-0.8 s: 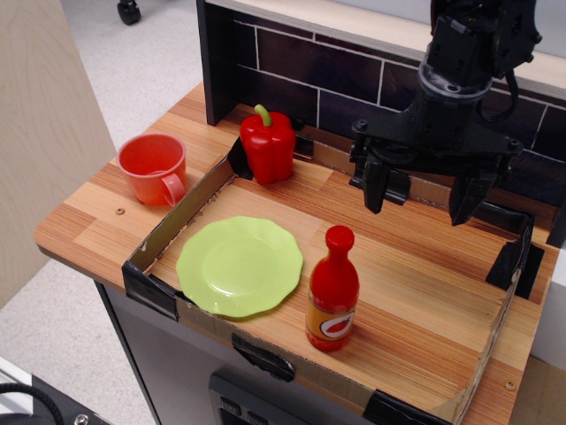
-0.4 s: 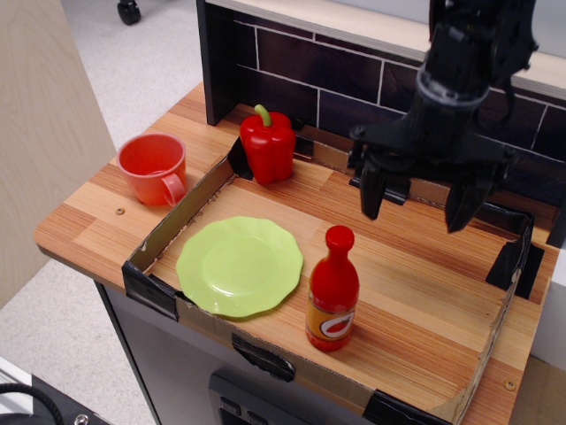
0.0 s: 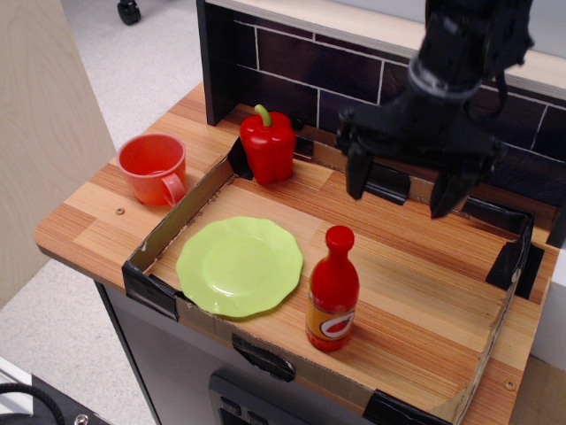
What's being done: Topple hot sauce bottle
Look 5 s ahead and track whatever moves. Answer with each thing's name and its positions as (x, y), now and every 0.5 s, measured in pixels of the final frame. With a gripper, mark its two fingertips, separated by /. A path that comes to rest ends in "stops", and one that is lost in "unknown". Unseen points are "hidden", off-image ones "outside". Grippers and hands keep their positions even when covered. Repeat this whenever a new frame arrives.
red hot sauce bottle: (333, 293) (333, 293) (333, 293) (333, 293) (342, 296) (358, 296) (384, 291) (386, 292) (387, 293) (384, 298) (383, 299)
black robot gripper: (356, 198)/(437, 218) (329, 201)/(418, 224) (309, 227)/(400, 255) (302, 248)/(392, 279) (324, 257)/(389, 279) (353, 258)/(395, 267) (373, 240)/(414, 243) (369, 239)/(407, 240) (366, 239)/(400, 238) (348, 247)/(401, 244) (337, 241)/(411, 236)

